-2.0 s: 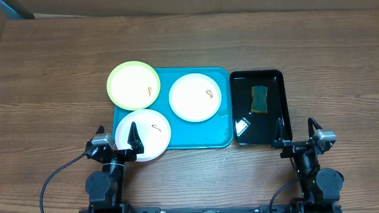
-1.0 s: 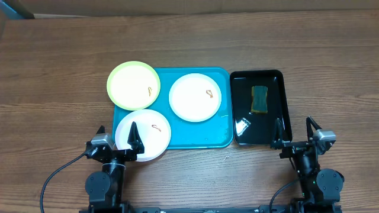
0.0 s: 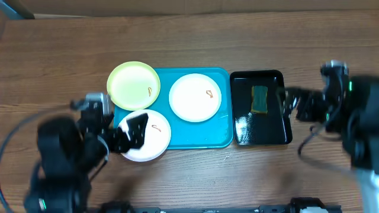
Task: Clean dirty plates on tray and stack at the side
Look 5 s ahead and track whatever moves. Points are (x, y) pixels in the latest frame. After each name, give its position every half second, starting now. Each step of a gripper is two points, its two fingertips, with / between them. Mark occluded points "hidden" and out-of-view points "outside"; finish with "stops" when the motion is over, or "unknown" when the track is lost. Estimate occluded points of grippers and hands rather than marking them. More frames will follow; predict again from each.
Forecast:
robot's left gripper: (114, 114)/(145, 115) (123, 108)/(150, 101) (131, 112)/(147, 107) (142, 113)/(145, 113) (155, 119)/(155, 119) (162, 118)/(162, 118) (157, 112)/(169, 111) (161, 99)/(174, 98) (164, 99)/(175, 98) (169, 98)/(180, 97) (169, 99)/(182, 98)
robot's right gripper: (277, 92)/(308, 96) (274, 80)/(304, 87) (271, 83)/(301, 91) (269, 89)/(290, 95) (275, 101)/(275, 101) (272, 96)/(277, 98) (266, 93)/(277, 96) (253, 97)/(264, 99) (251, 102)/(267, 104) (250, 104)/(268, 107) (247, 99)/(268, 102)

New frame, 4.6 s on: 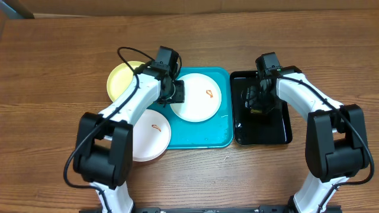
green and yellow sponge: (259, 99) (259, 99) (259, 99) (258, 100) (259, 100) (263, 98) (261, 96) (244, 90) (218, 90) (213, 94) (215, 96)
robot's left gripper: (171, 98)/(182, 97) (169, 100)/(181, 99) (164, 93)/(176, 92) (163, 101)/(174, 101) (171, 100)/(172, 99) (172, 97)/(176, 97) stops
robot's right gripper: (249, 104)/(268, 107) (247, 99)/(268, 102) (248, 97)/(266, 100) (250, 98)/(264, 100) (259, 103)/(259, 103) (262, 97)/(262, 97) (266, 95)/(266, 95) (245, 88)/(245, 88) (213, 82)/(213, 82) (217, 90)/(218, 90) (214, 93)/(215, 93)

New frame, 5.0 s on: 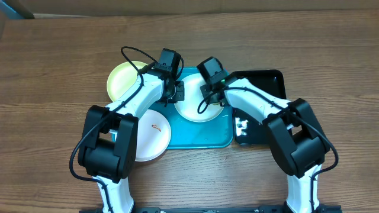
green and yellow sponge: (215, 96) (207, 97) (229, 72) (219, 82) (204, 96) (203, 96) (202, 96) (202, 96) (203, 94) (206, 93) (204, 96)
robot's right gripper: (214, 93)/(215, 93) (205, 98)/(205, 98) (227, 73)/(227, 73) (213, 84)/(213, 84) (201, 95)/(215, 91) (202, 97)/(213, 94) (204, 100)/(210, 98) (203, 99)/(209, 98) (206, 93)/(206, 93) (215, 91)/(215, 91) (204, 102)/(204, 102)

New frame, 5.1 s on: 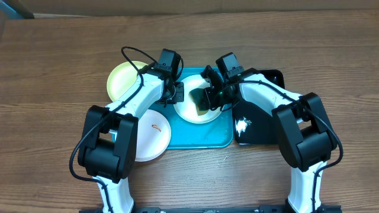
white plate: (199, 99) (199, 99) (200, 99) (200, 99) (200, 99) (202, 101) (203, 78) (233, 83) (249, 69) (244, 65) (218, 68)
green and yellow sponge: (200, 101) (212, 94) (255, 102) (264, 106) (264, 106) (264, 106) (264, 106) (264, 106) hidden hidden (264, 106)
robot's left gripper: (174, 98)/(174, 98) (171, 99)/(176, 98) (171, 99)/(178, 99) (170, 100)/(180, 100) (170, 100)/(181, 99) (176, 100)/(176, 100) (178, 74)/(178, 74) (207, 73)/(207, 73) (231, 70)/(231, 70) (228, 64)/(229, 64) (207, 65)/(207, 65)
robot's right gripper: (199, 105)/(199, 105) (219, 81)/(219, 81) (264, 101)/(264, 101) (261, 108)/(272, 111) (272, 73)/(297, 83) stops

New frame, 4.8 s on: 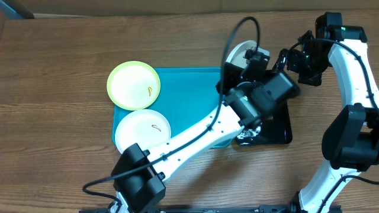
white plate: (243, 63) (182, 75) (121, 87) (60, 99) (71, 99) stops
pale pink plate: (143, 135) (143, 135) (143, 135) (143, 135) (143, 135) (143, 135) (143, 135) (143, 135) (155, 130) (181, 118) (194, 111)
robot's left gripper: (224, 65)/(224, 65) (140, 63)/(140, 63) (36, 99)/(36, 99) (41, 116)/(41, 115) (67, 114)/(75, 100) (109, 121)/(122, 113) (108, 134)/(123, 128) (115, 143)/(122, 140) (124, 143)/(131, 141) (162, 130)/(171, 129) (166, 124)/(176, 123)

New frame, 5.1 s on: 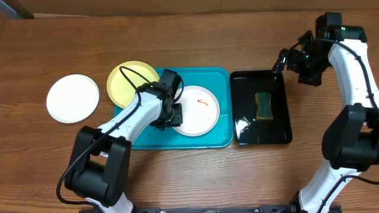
green and yellow sponge: (264, 106) (264, 106) (264, 106) (264, 106) (264, 112) (264, 113) (263, 114) (261, 118) (259, 121) (258, 120) (258, 113)
robot's left gripper: (167, 123)/(176, 122) (168, 121)/(173, 121) (165, 119)/(170, 118) (164, 118)/(169, 118) (164, 118)/(169, 118) (163, 118)/(169, 117) (161, 118)/(169, 117) (161, 115)/(167, 114) (162, 111)/(169, 111) (166, 115)/(171, 115) (164, 112)/(176, 113)
robot's right gripper: (273, 71)/(298, 81) (257, 95)/(283, 103) (243, 109)/(271, 112) (253, 110)/(274, 111) (263, 118)/(264, 118) (253, 103)/(276, 106) (255, 105)/(265, 106) (257, 116)/(268, 118) (250, 118)/(267, 122) (255, 119)/(260, 120) (257, 109)/(257, 109)

